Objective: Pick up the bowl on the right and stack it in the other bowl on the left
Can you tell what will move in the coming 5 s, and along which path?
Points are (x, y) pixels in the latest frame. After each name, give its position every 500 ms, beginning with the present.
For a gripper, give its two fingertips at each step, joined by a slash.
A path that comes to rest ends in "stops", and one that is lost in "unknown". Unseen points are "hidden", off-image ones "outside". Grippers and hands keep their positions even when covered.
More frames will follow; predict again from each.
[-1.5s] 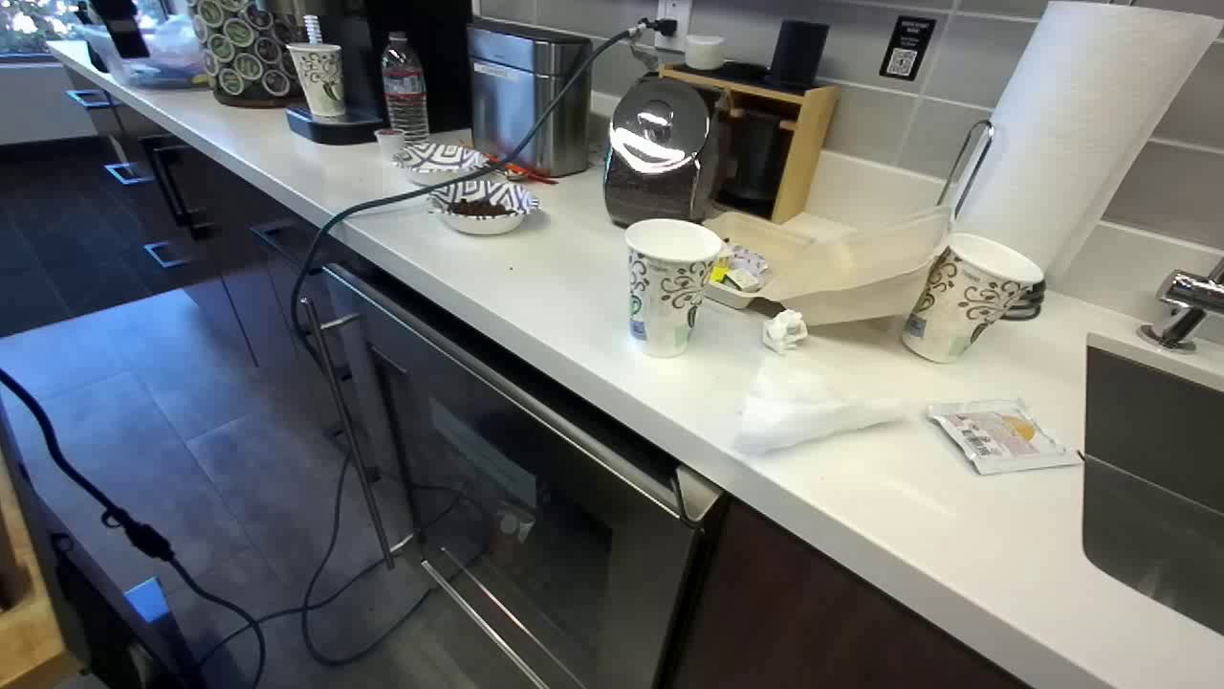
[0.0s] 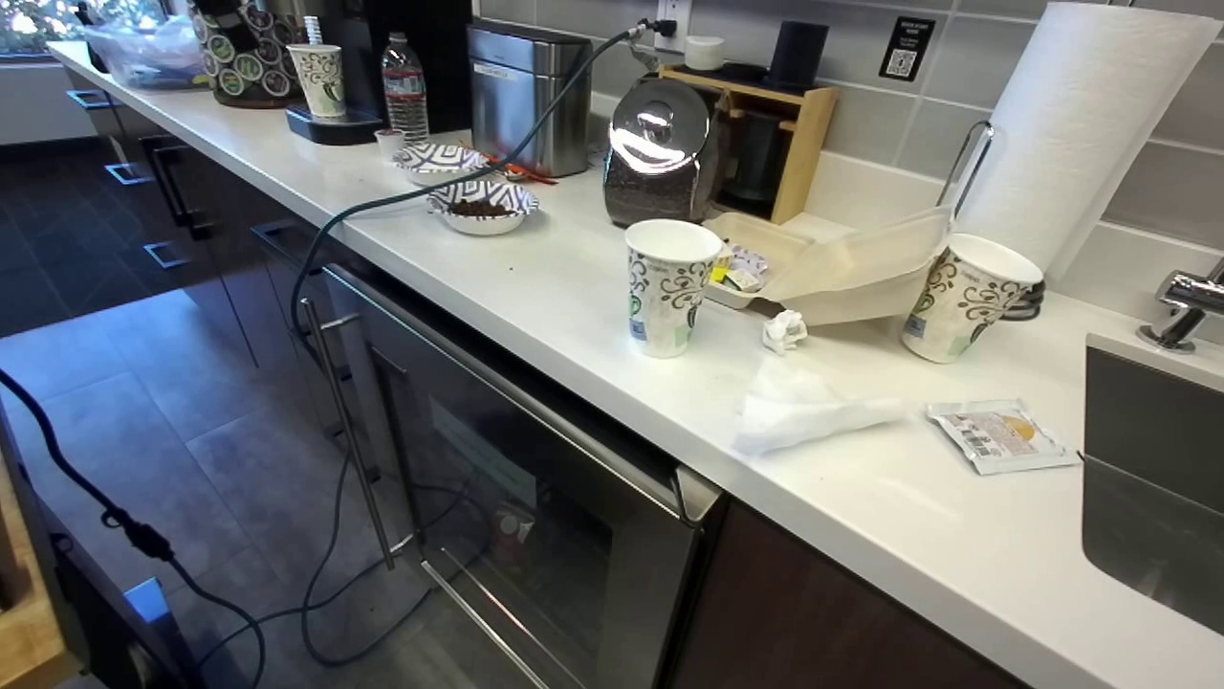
black robot gripper: outside outside (377, 140)/(392, 88) (415, 171)/(425, 117) (438, 212)/(451, 160) (451, 225)/(462, 175) (458, 229)/(468, 181) (466, 234)/(475, 187) (482, 235)/(484, 205) (496, 228)/(495, 217) (489, 203)/(487, 195)

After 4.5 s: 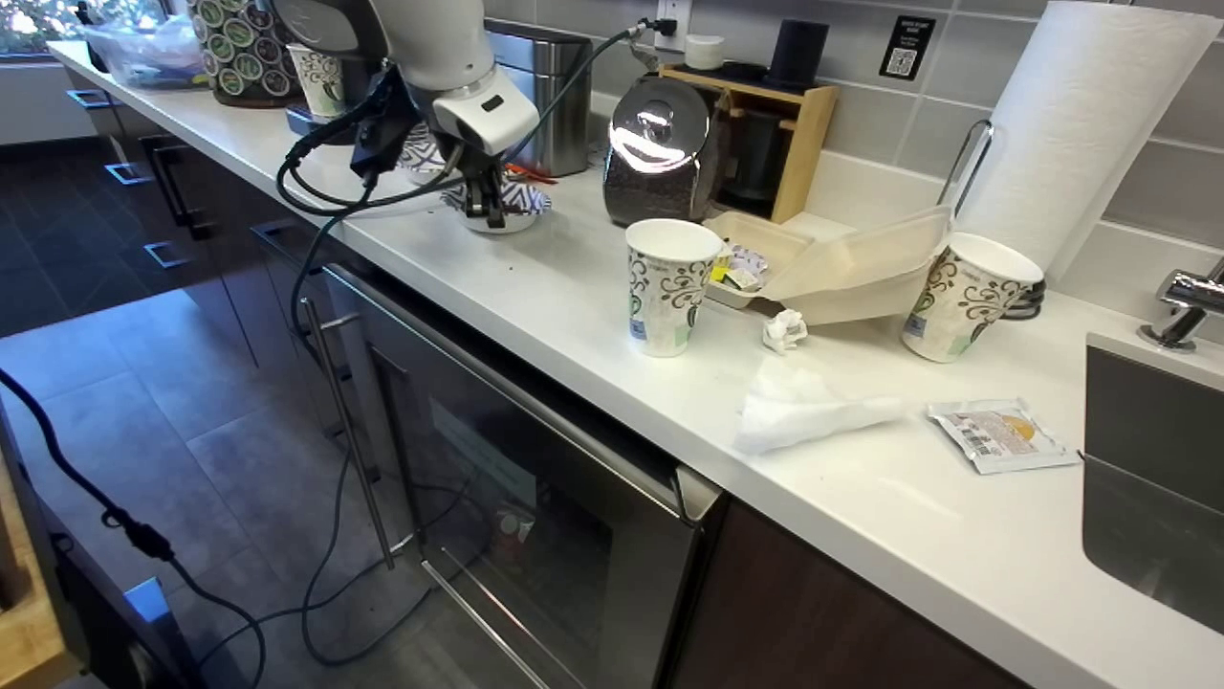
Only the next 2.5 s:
patterned paper bowl: (497, 205) (488, 183) (448, 152) (420, 137) (425, 147) (432, 156)
black robot gripper: (497, 228)/(495, 218) (488, 201)/(486, 193) (453, 159)/(451, 151) (424, 141)/(424, 133) (430, 153)/(430, 145) (437, 164)/(437, 153)

